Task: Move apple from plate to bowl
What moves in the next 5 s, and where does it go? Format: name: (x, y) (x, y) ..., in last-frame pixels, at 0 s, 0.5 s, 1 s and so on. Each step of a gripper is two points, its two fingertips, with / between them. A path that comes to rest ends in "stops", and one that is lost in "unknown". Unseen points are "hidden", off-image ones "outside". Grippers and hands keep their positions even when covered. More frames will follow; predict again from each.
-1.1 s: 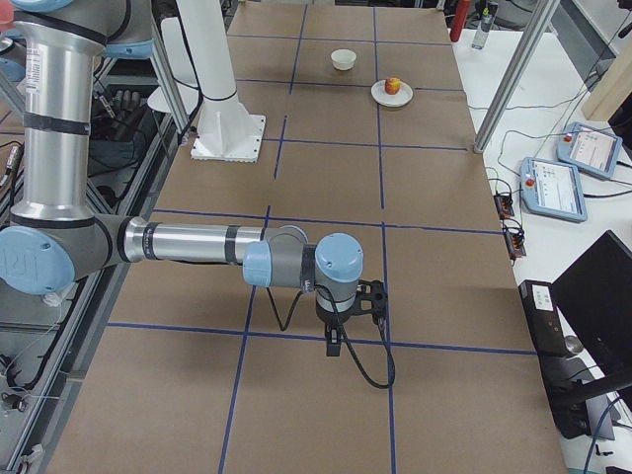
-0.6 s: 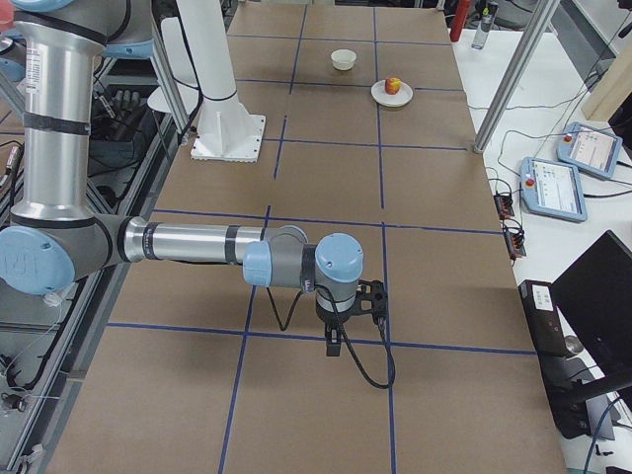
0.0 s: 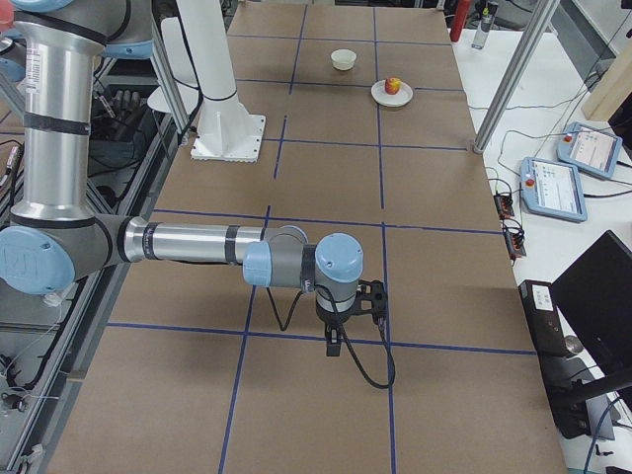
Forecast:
red-yellow apple: (392, 86) (392, 86) (392, 86) (392, 86) (392, 86) (392, 86) (392, 80) (393, 71) (393, 62) (384, 54) (367, 45)
right gripper: outside outside (391, 28)/(390, 21) (399, 63)/(397, 55) (398, 77)/(396, 68) (396, 87)/(394, 79) (395, 85)/(393, 78) (394, 76)/(393, 69) (394, 67)/(392, 60) (385, 58)/(383, 52) (368, 49)/(366, 43)

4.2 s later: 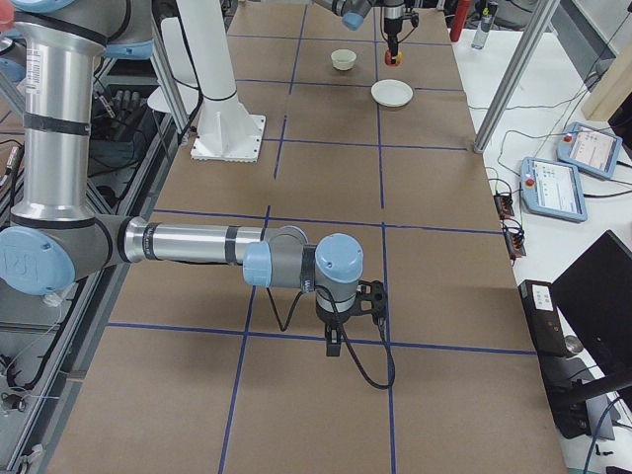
red-yellow apple: (393, 58) (376, 49) (360, 40) (349, 40) (345, 49) (344, 53) (343, 56) stops
right gripper: (394, 62)/(392, 56) (377, 53)/(375, 47) (360, 44)/(359, 38) (348, 44)/(348, 38) (344, 52)/(344, 46) (344, 55)/(344, 48) (343, 58)/(343, 50) (344, 55)/(344, 47) (347, 49)/(346, 41) outside outside

